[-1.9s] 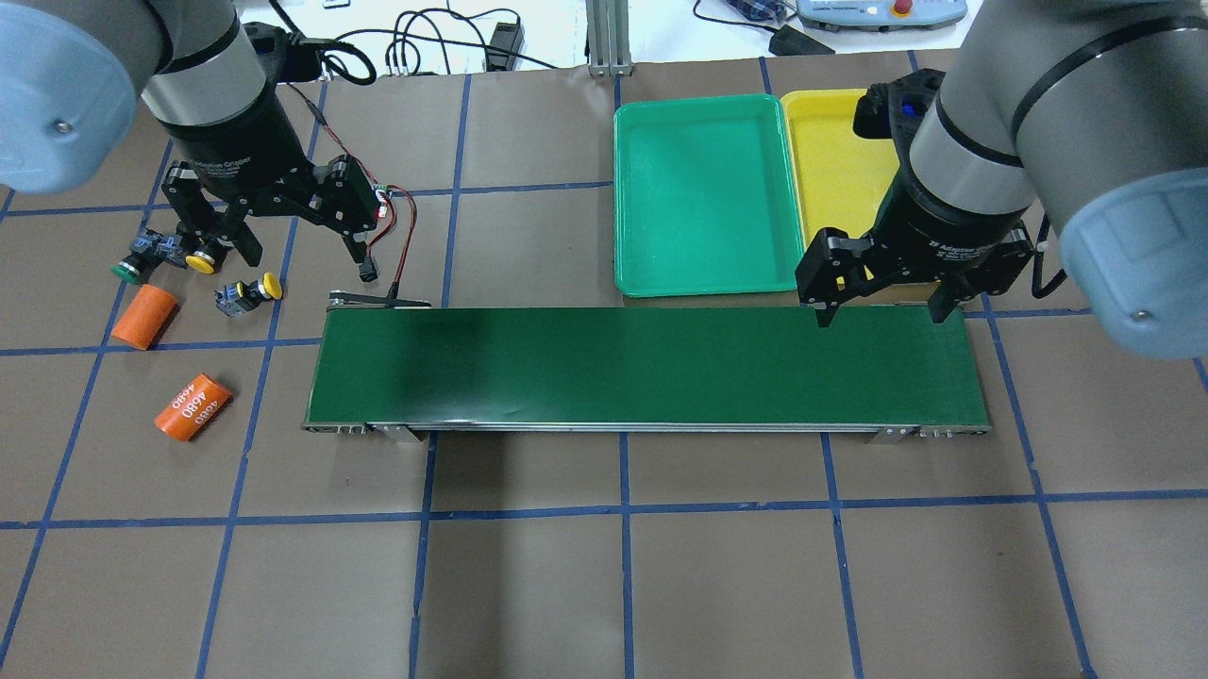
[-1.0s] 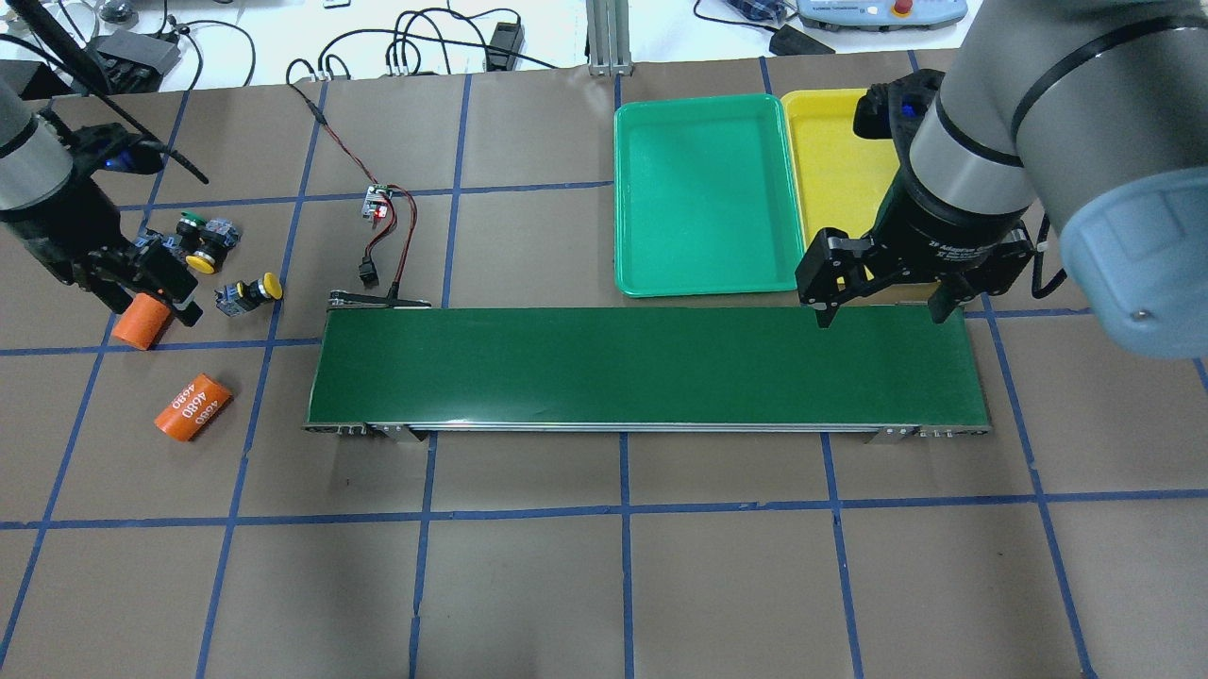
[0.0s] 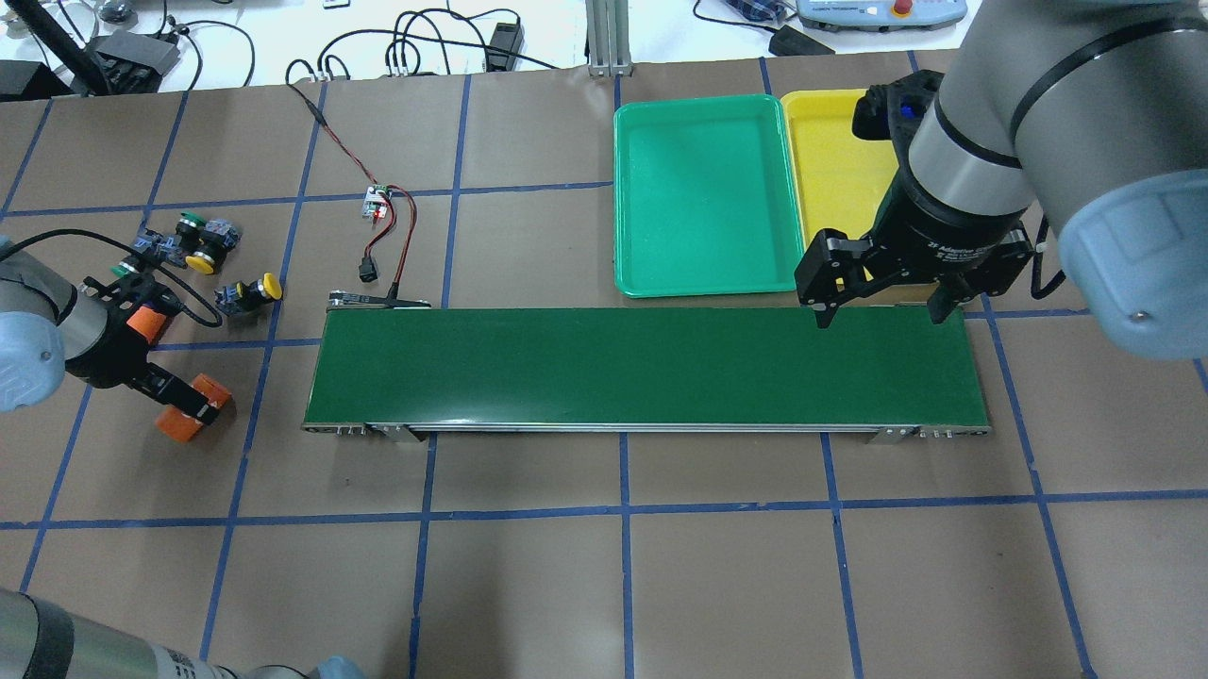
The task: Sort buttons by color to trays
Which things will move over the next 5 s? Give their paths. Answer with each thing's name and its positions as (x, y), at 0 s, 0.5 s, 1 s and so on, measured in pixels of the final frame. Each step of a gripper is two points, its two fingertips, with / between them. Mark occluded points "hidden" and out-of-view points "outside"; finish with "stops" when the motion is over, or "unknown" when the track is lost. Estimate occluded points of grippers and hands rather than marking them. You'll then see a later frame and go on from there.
orange cylinder marked 4680: (193, 407) (194, 402) (229, 376) (333, 355) (362, 376) (373, 369) (386, 364) (400, 364) (415, 364) (429, 364) (440, 364)
robot's left gripper: (169, 395)/(210, 416) (191, 398)/(213, 411) (220, 348)/(242, 367) (333, 337)/(348, 367) (364, 362)/(377, 392) (352, 329)/(376, 378) (218, 275)/(255, 316) (192, 276)/(221, 311) (219, 279)/(239, 317) (235, 294)/(246, 312) (242, 303)/(257, 312)

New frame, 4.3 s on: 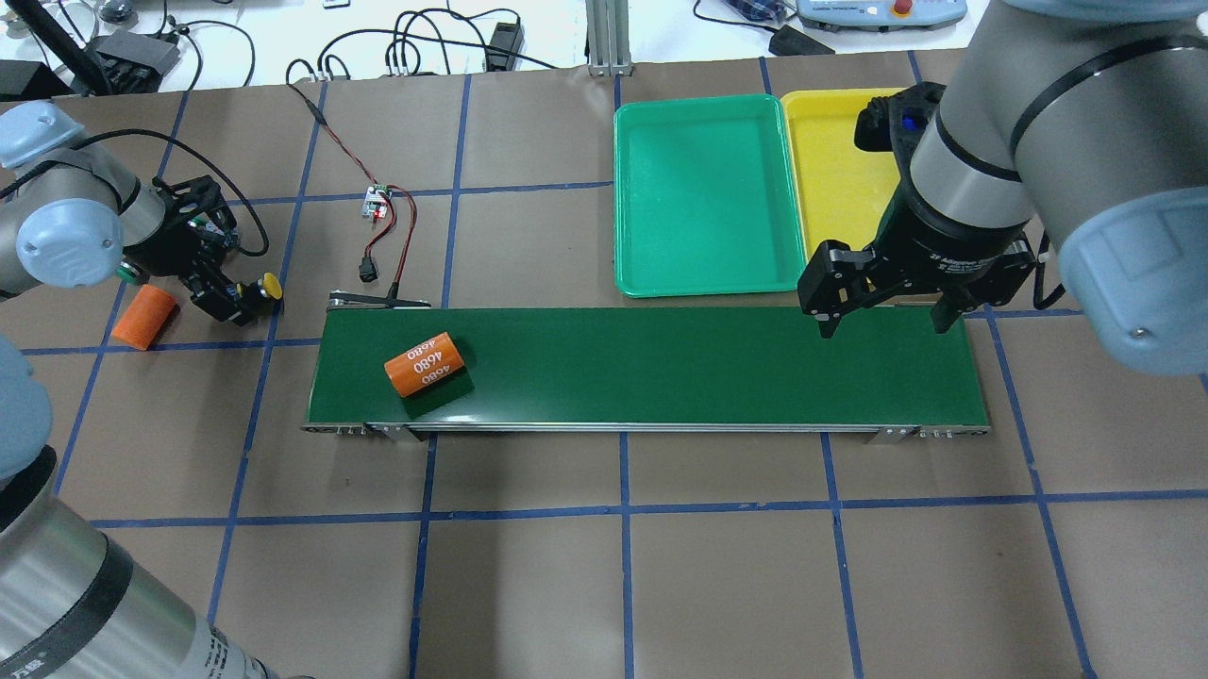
orange cylinder marked 4680: (425, 364) (434, 364) (452, 364) (471, 364) (486, 364) (501, 364) (516, 364) (531, 364) (546, 364) (562, 363) (578, 362)
yellow push button: (249, 294) (253, 289) (270, 288) (309, 293) (346, 324) (372, 350) (389, 349) (404, 348) (420, 347) (435, 347) (450, 347)
robot's left gripper: (228, 287)/(245, 321) (239, 294)/(248, 307) (252, 308)/(270, 314) (295, 306)/(319, 307) (346, 332)/(372, 328) (365, 374)/(391, 368) (377, 358)/(402, 355) (346, 329)/(397, 324) (199, 299)/(264, 295) (138, 292)/(195, 291) (147, 297)/(201, 296)

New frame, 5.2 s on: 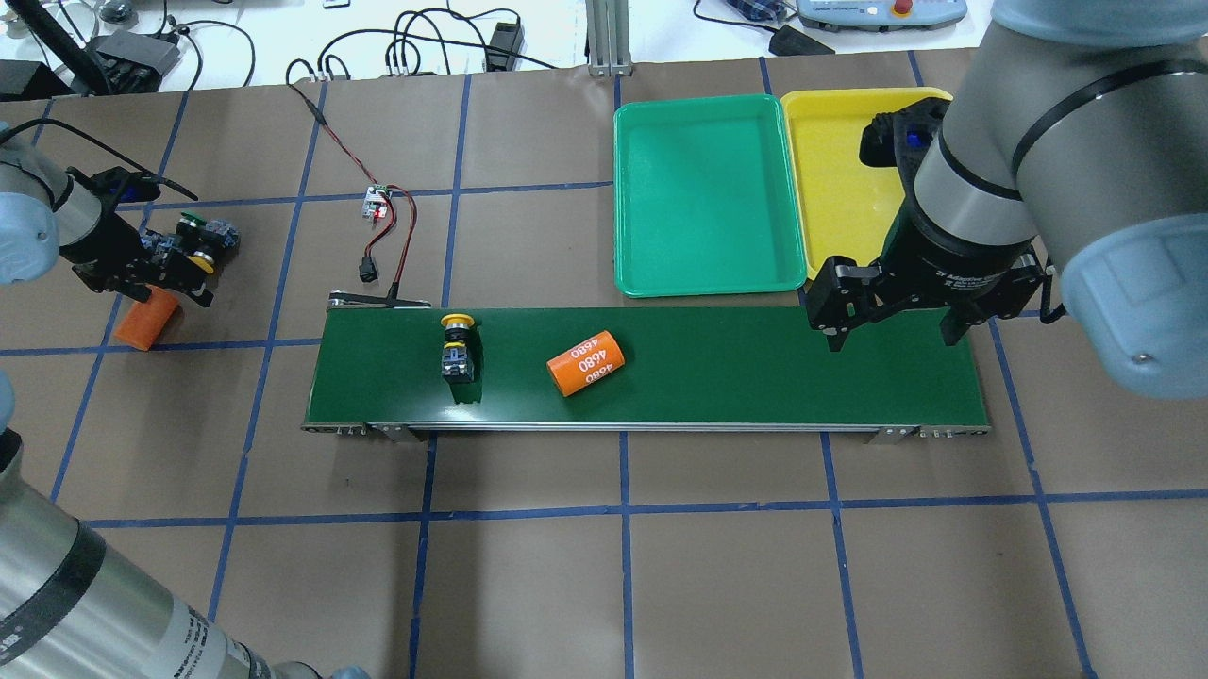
orange cylinder marked 4680: (585, 362) (601, 362) (616, 362) (630, 362) (641, 362) (659, 362) (673, 362) (689, 361) (703, 360) (716, 360) (731, 360)
plain orange cylinder: (145, 317) (137, 320) (136, 321) (136, 321) (138, 320) (155, 314) (227, 299) (307, 287) (363, 290) (405, 298) (412, 320)
yellow push button: (457, 347) (472, 347) (488, 347) (502, 347) (512, 347) (529, 347) (543, 347) (558, 347) (572, 347) (586, 347) (601, 347)
robot's left gripper: (152, 303)/(205, 301) (125, 296)/(181, 298) (115, 307)/(169, 310) (114, 316)/(164, 324) (129, 327)/(164, 333) (149, 321)/(177, 323) (223, 303)/(251, 312) (306, 284)/(324, 307) (363, 280)/(373, 309) (411, 291)/(417, 322) (415, 319)/(422, 352)

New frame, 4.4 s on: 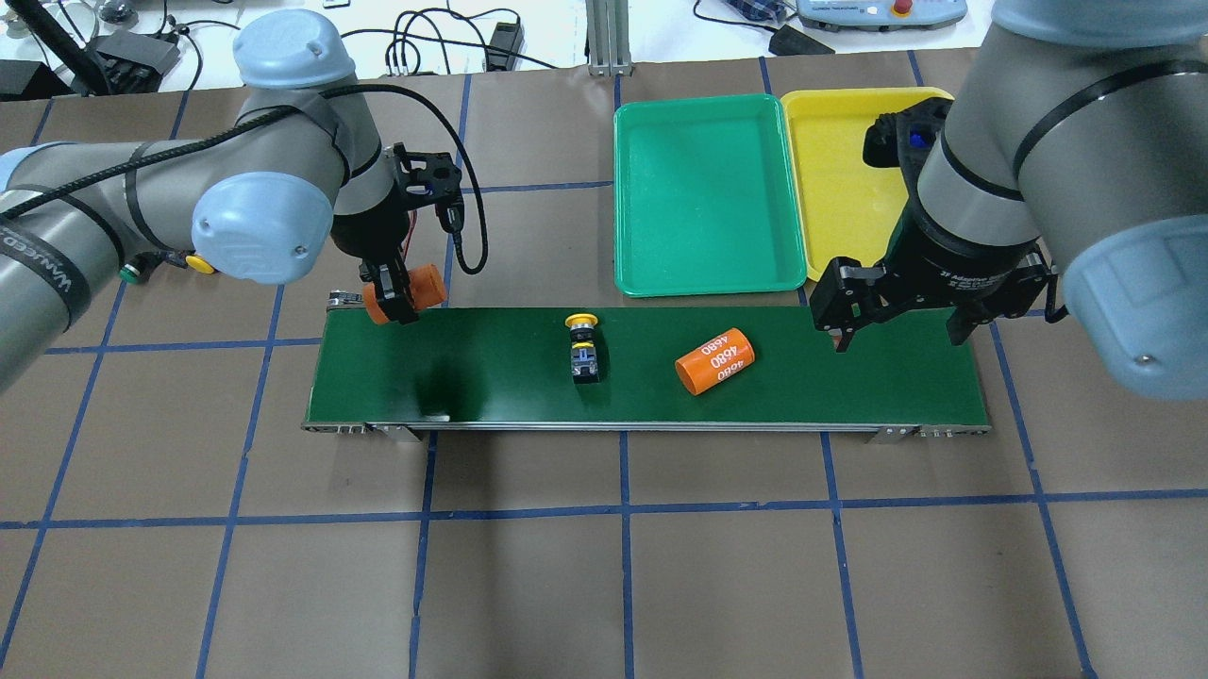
orange cylinder marked 4680: (713, 360) (728, 360) (742, 360) (756, 360) (768, 358) (779, 352) (794, 351) (809, 351) (825, 349) (840, 349) (855, 349)
plain orange cylinder: (404, 294) (411, 315) (418, 337) (426, 353) (440, 355) (454, 355) (467, 355) (481, 355) (496, 355) (512, 355) (526, 355)
yellow push button: (583, 347) (598, 347) (612, 347) (626, 347) (638, 347) (653, 347) (668, 347) (683, 347) (698, 347) (713, 347) (727, 347)
robot's left gripper: (403, 289)/(410, 320) (418, 316)/(424, 349) (411, 330)/(417, 364) (414, 329)/(424, 373) (383, 282)/(402, 345) (252, 285)/(286, 327) (153, 266)/(194, 293) (96, 260)/(142, 279) (79, 256)/(126, 274) (85, 243)/(128, 261) (106, 256)/(145, 274)
robot's right gripper: (841, 341)/(946, 335) (843, 341)/(948, 336) (844, 342)/(948, 336) (844, 346)/(948, 340) (843, 348)/(947, 343) (839, 335)/(940, 331) (823, 292)/(917, 289) (803, 281)/(889, 278) (760, 284)/(843, 278) (720, 297)/(802, 296) (703, 329)/(781, 325)

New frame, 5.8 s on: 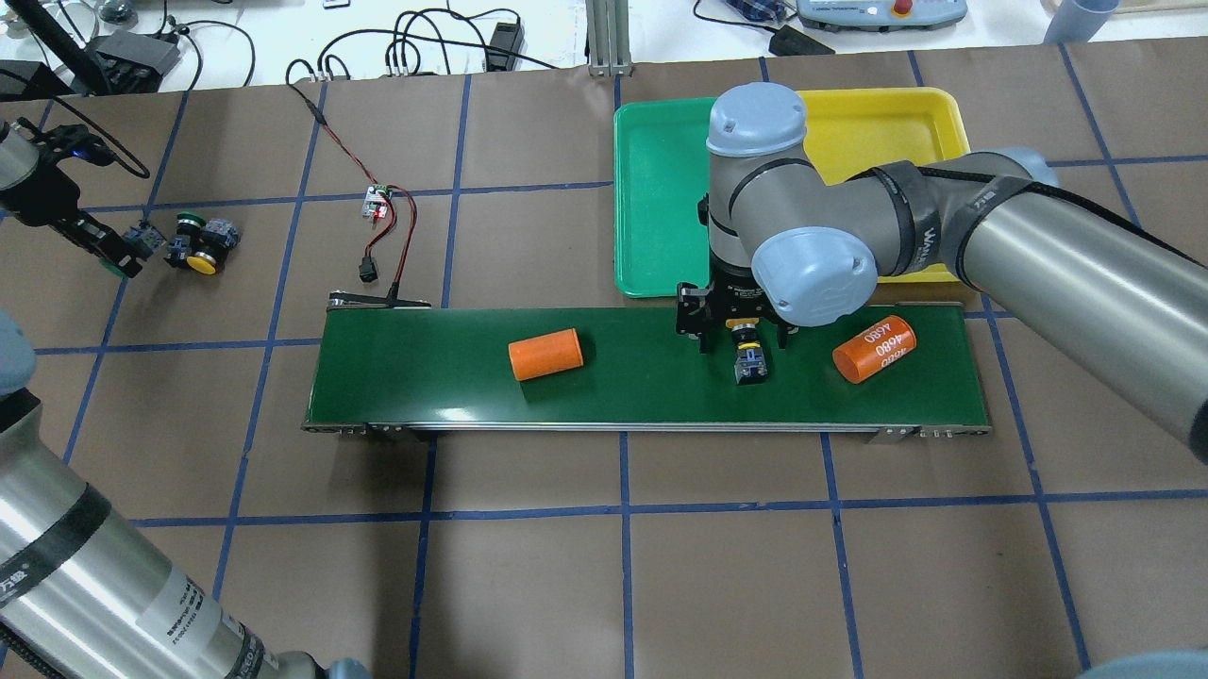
orange cylinder marked 4680: (874, 349) (888, 348) (901, 347) (916, 347) (931, 346) (945, 345) (966, 349) (992, 358) (1027, 354) (1058, 334) (1060, 335)
plain orange cylinder: (546, 355) (559, 355) (573, 355) (587, 355) (600, 355) (615, 355) (628, 355) (640, 355) (654, 355) (670, 355) (685, 355)
yellow push button: (748, 347) (765, 320) (790, 287) (886, 219) (929, 206) (950, 207) (955, 211) stops
green push button: (132, 249) (196, 268) (259, 288) (334, 334) (375, 352) (389, 361) (400, 365) (411, 365) (425, 364) (441, 364) (454, 364)
robot's left gripper: (119, 264)/(132, 271) (131, 251)/(137, 263) (245, 302)/(250, 316) (322, 353)/(342, 359) (370, 381)/(395, 378) (378, 371)/(404, 368) (355, 363)/(420, 354) (268, 289)/(338, 278) (145, 244)/(210, 237) (132, 254)/(191, 245) (127, 230)/(185, 221)
robot's right gripper: (707, 346)/(779, 343) (730, 347)/(758, 346) (769, 284)/(796, 284) (876, 207)/(903, 208) (903, 196)/(929, 196) (936, 203)/(962, 202) (939, 199)/(964, 199) (935, 204)/(962, 203) (923, 201)/(972, 200) (918, 202)/(971, 201) (912, 199)/(983, 198)

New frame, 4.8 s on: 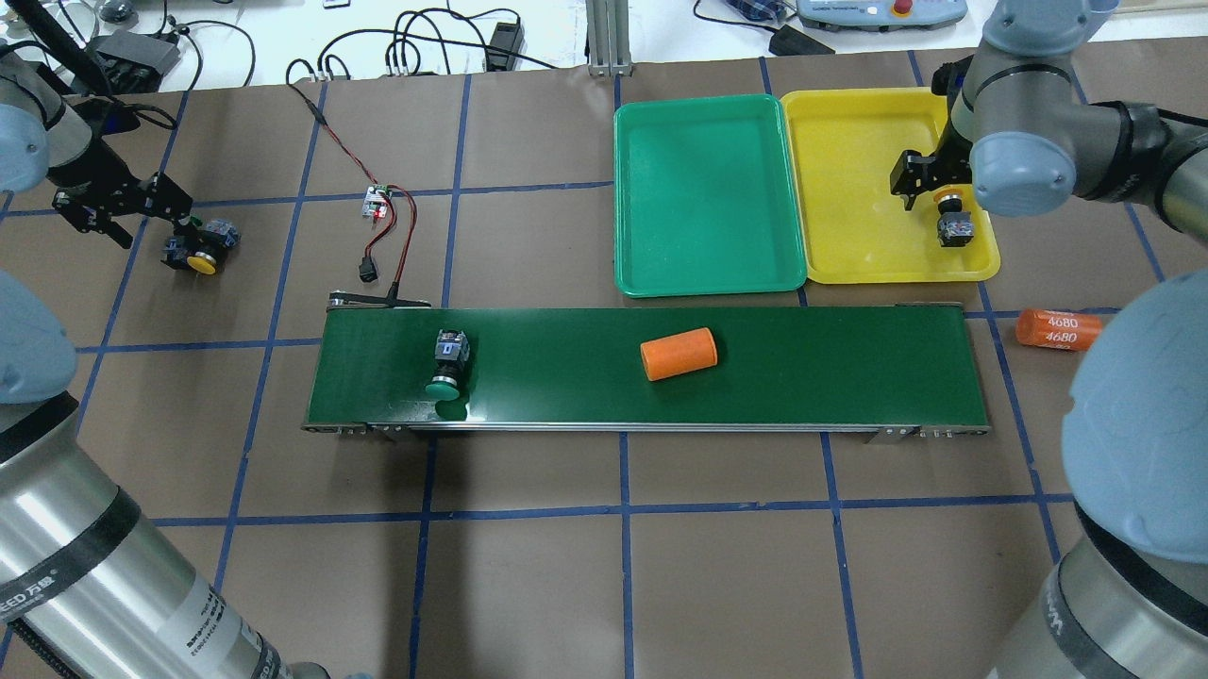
plain orange cylinder: (678, 355) (696, 355) (712, 355) (727, 354) (744, 353) (758, 353) (773, 353) (788, 353) (803, 353) (819, 353) (835, 353)
green push button: (447, 364) (466, 364) (482, 364) (495, 364) (512, 364) (526, 364) (541, 364) (555, 364) (569, 364) (583, 364) (599, 364)
green push button: (183, 240) (183, 240) (182, 240) (177, 238) (187, 234) (261, 269) (341, 328) (362, 337) (382, 343) (395, 343) (410, 343)
robot's left gripper: (126, 235)/(185, 225) (139, 239)/(195, 230) (146, 244)/(197, 236) (165, 247)/(189, 243) (179, 243)/(200, 240) (279, 276)/(301, 272) (343, 338)/(365, 336) (352, 338)/(387, 333) (266, 284)/(328, 269) (192, 222)/(252, 212) (180, 235)/(235, 225)
robot's right gripper: (911, 203)/(981, 202) (911, 204)/(983, 203) (916, 196)/(990, 195) (928, 178)/(1005, 177) (928, 179)/(1005, 178) (922, 180)/(999, 179) (921, 182)/(998, 180) stops

